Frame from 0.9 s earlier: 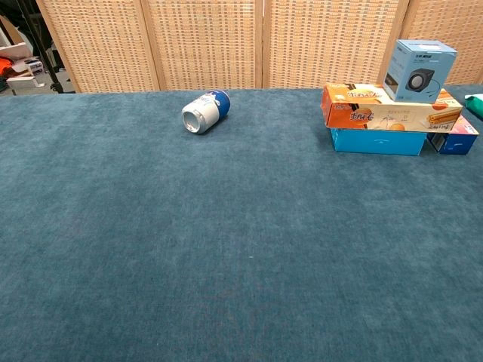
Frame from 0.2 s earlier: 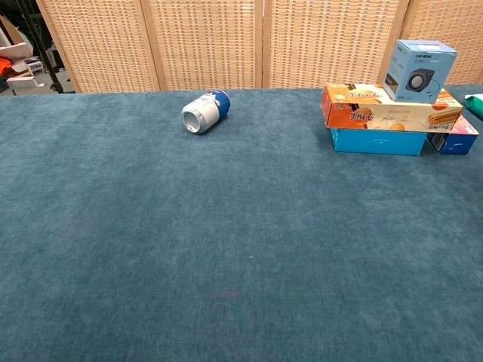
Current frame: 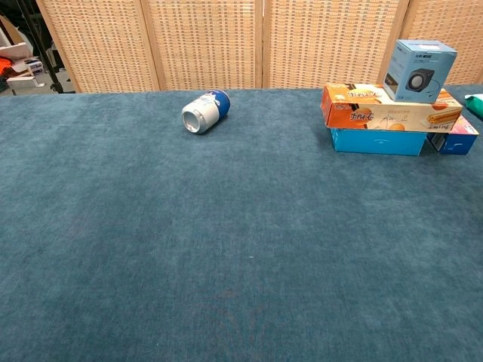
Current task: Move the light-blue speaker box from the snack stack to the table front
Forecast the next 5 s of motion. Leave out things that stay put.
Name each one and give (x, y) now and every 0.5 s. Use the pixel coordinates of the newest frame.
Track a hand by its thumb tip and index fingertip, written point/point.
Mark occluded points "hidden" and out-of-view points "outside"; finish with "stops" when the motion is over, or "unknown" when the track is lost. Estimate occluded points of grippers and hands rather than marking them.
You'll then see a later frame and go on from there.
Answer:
light-blue speaker box: (419, 71) (419, 71) (419, 71) (429, 57) (450, 92) (470, 176) (466, 198) (466, 198) (466, 200) (466, 213) (463, 232)
right robot hand: outside (447, 65)/(417, 6) (409, 87)/(386, 36) (417, 73)/(395, 29) (445, 112)/(416, 70) (475, 200)/(435, 155) (481, 185)/(426, 137) (481, 189)/(450, 130) (481, 207)/(448, 163) (481, 219)/(445, 169) (481, 226)/(424, 177)

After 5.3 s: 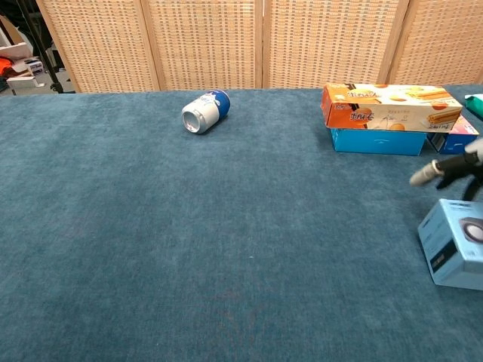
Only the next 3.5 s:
light-blue speaker box: (461, 244) (459, 240) (459, 240) (452, 231) (443, 224) (442, 232) (440, 223) (440, 223)
right robot hand: (481, 230)/(411, 182) (481, 200)/(427, 137) (481, 238)/(425, 177) (478, 243)/(425, 188) (470, 217)/(412, 176) (457, 222)/(409, 202) (471, 196)/(411, 145) (481, 117)/(465, 68)

